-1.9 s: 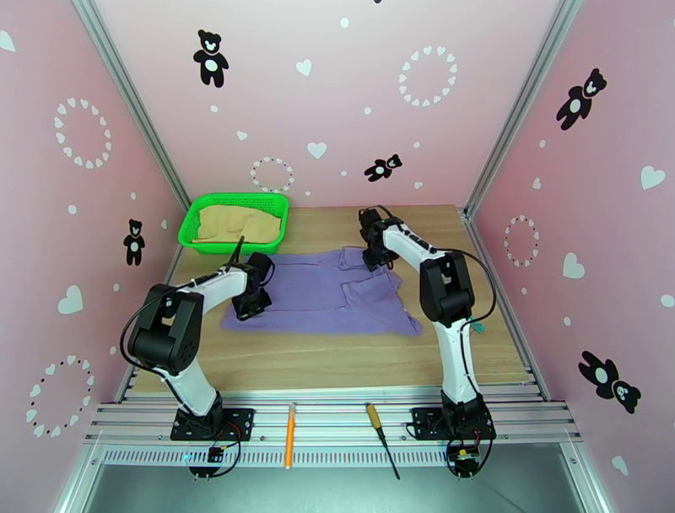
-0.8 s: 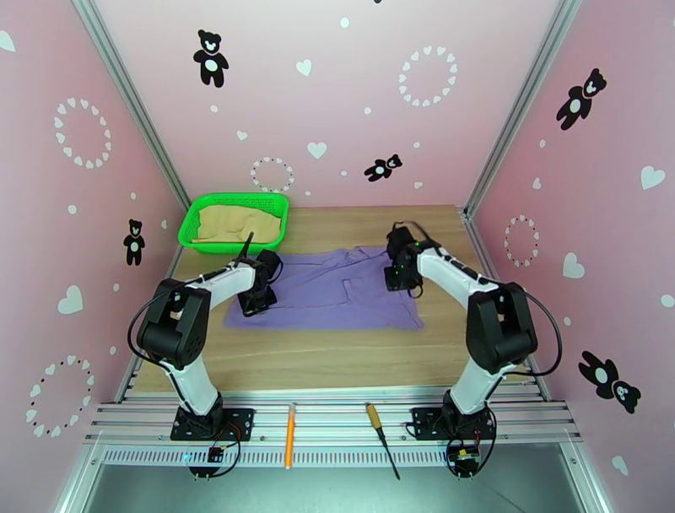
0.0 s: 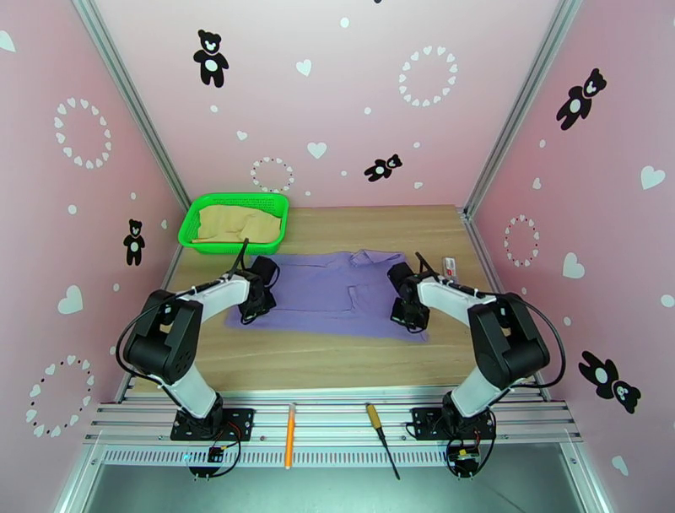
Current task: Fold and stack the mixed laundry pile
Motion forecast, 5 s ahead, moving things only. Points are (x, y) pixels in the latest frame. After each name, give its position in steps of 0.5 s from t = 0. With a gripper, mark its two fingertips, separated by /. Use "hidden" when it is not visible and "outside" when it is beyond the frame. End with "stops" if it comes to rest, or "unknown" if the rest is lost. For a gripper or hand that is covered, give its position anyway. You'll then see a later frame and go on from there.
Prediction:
purple t-shirt: (326, 295) (326, 296) (326, 298) (325, 302) (321, 306) (316, 309) stops
left gripper: (258, 310)/(263, 309) (259, 315)/(264, 313) (264, 319)/(268, 317) (260, 331)/(264, 329) (250, 310)/(259, 305) (239, 283)/(253, 276) (237, 275)/(252, 268) (236, 270)/(251, 263) (231, 263)/(245, 255) (227, 269)/(241, 259) (231, 275)/(244, 263)
right gripper: (404, 322)/(408, 323) (412, 333)/(417, 334) (420, 323)/(424, 324) (424, 314)/(428, 315) (398, 292)/(407, 294) (368, 268)/(382, 271) (363, 268)/(378, 271) (362, 271)/(377, 275) (362, 273)/(377, 277) stops

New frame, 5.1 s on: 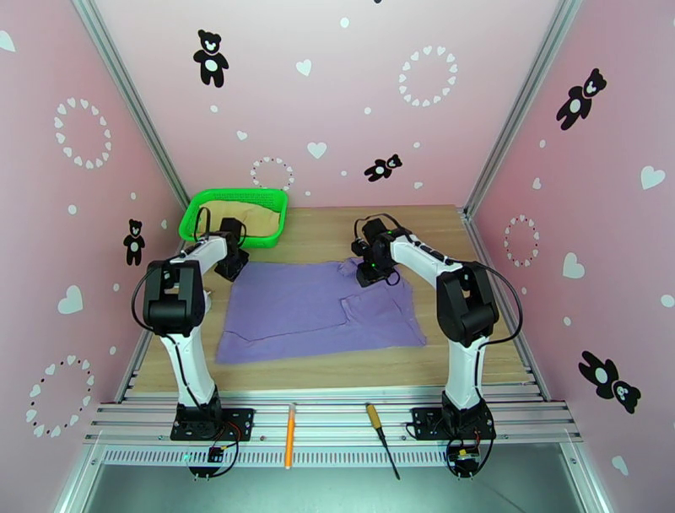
left gripper: (232, 275)/(245, 264) (234, 273)/(247, 263) (235, 271)/(249, 261) (240, 268)/(245, 263) (242, 267)/(245, 264) (242, 267)/(245, 264) (242, 267)/(245, 264) (245, 266)/(248, 263) (245, 256)/(248, 253) (244, 266)/(247, 263) (241, 281)/(244, 278)
right gripper: (360, 274)/(373, 280) (360, 274)/(373, 280) (360, 274)/(373, 280) (360, 274)/(373, 280) (355, 259)/(369, 265) (352, 263)/(365, 267) (356, 262)/(362, 264) (356, 259)/(361, 261) (366, 248)/(370, 250) (371, 268)/(376, 270) (373, 285)/(378, 287)

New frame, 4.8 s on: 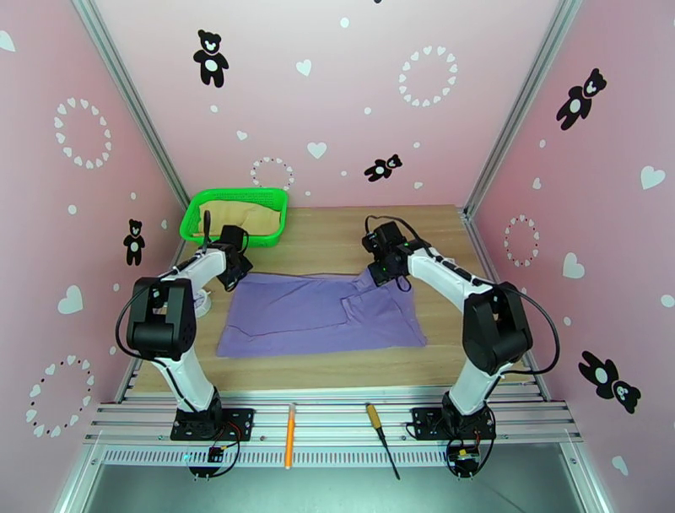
left gripper: (242, 277)/(245, 273) (240, 287)/(243, 283) (235, 298)/(243, 290) (233, 297)/(246, 287) (236, 293)/(248, 283) (238, 293)/(249, 284) stops
right gripper: (372, 278)/(377, 280) (374, 293)/(379, 296) (376, 302)/(384, 306) (372, 296)/(384, 301) (371, 291)/(383, 300) (378, 295)/(389, 309) (384, 299)/(394, 319) (385, 303)/(392, 327) (381, 299)/(387, 322) (379, 297)/(385, 321) (379, 302)/(383, 313)

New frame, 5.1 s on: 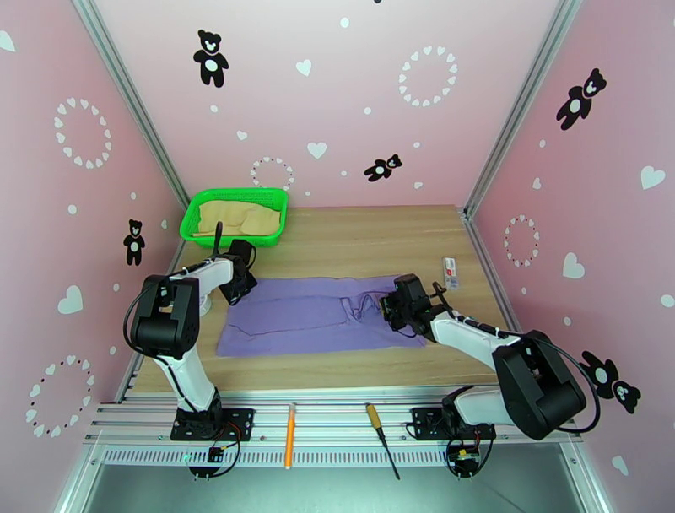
purple t-shirt: (319, 316) (319, 316) (319, 316) (319, 316) (319, 314) (321, 307) (326, 297) stops
left gripper: (242, 295)/(250, 286) (242, 295)/(249, 287) (242, 295)/(249, 287) (241, 292)/(248, 285) (243, 291)/(247, 286) (247, 298)/(251, 295) (253, 310)/(257, 307) (248, 289)/(261, 284) (267, 270)/(279, 267) (271, 279)/(282, 276) (282, 291)/(291, 289)
right gripper: (380, 303)/(382, 309) (389, 313)/(391, 318) (398, 322)/(401, 327) (395, 295)/(401, 304) (393, 287)/(399, 292) (390, 270)/(394, 272) (385, 242)/(389, 244) (389, 239)/(399, 246) (398, 270)/(406, 277) (390, 268)/(396, 274) (379, 251)/(387, 258)

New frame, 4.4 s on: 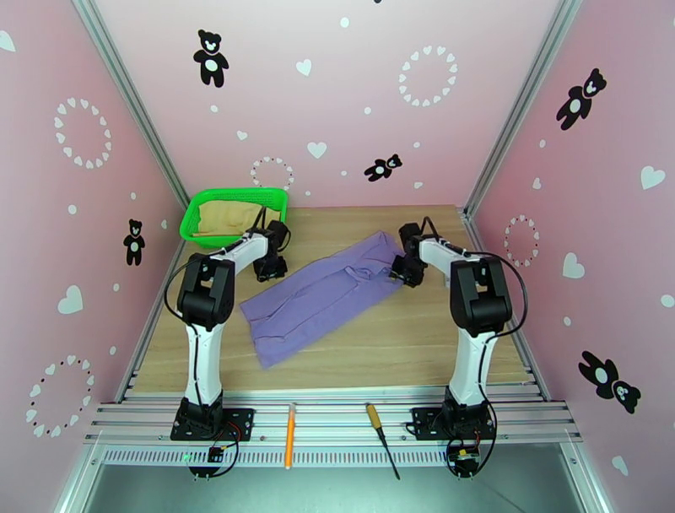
left gripper: (269, 277)/(281, 273) (280, 289)/(289, 287) (292, 301)/(298, 300) (297, 313)/(302, 312) (273, 323)/(284, 319) (264, 344)/(280, 338) (270, 350)/(288, 343) (278, 355)/(295, 346) (282, 350)/(287, 346) stops
right gripper: (392, 271)/(398, 277) (381, 254)/(389, 261) (370, 237)/(380, 246) (364, 224)/(375, 234) (356, 266)/(369, 274) (348, 316)/(362, 324) (346, 331)/(361, 340) (347, 334)/(362, 342) (335, 359)/(350, 369) (329, 373)/(345, 381) (335, 373)/(341, 376)

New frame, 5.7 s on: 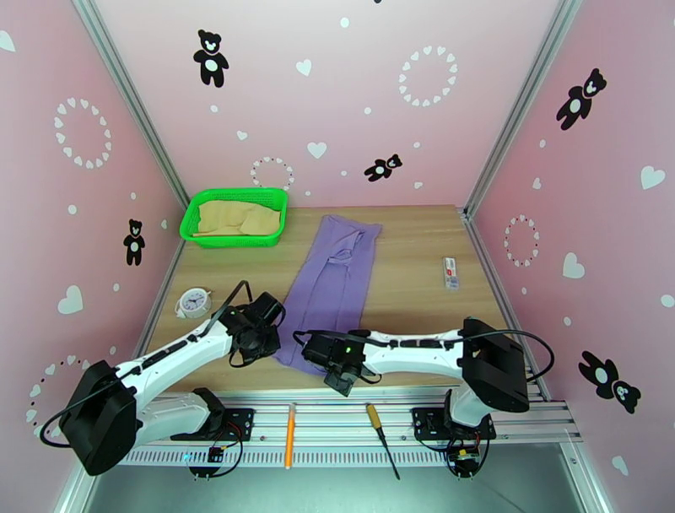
purple t-shirt: (329, 298) (331, 290) (333, 281) (335, 272) stops
left gripper: (271, 352)/(275, 348) (281, 323)/(285, 321) (292, 293)/(296, 291) (303, 263)/(307, 262) (299, 263)/(307, 261) (295, 263)/(306, 260) (295, 265)/(306, 262) (298, 271)/(307, 269) (299, 248)/(313, 244) (313, 228)/(322, 222) (319, 246)/(326, 239)
right gripper: (335, 376)/(340, 378) (341, 348)/(345, 350) (347, 317)/(351, 319) (352, 287)/(356, 289) (351, 284)/(358, 287) (351, 281)/(360, 285) (350, 279)/(360, 284) (348, 282)/(356, 285) (361, 252)/(372, 256) (367, 229)/(379, 238) (368, 227)/(379, 235)

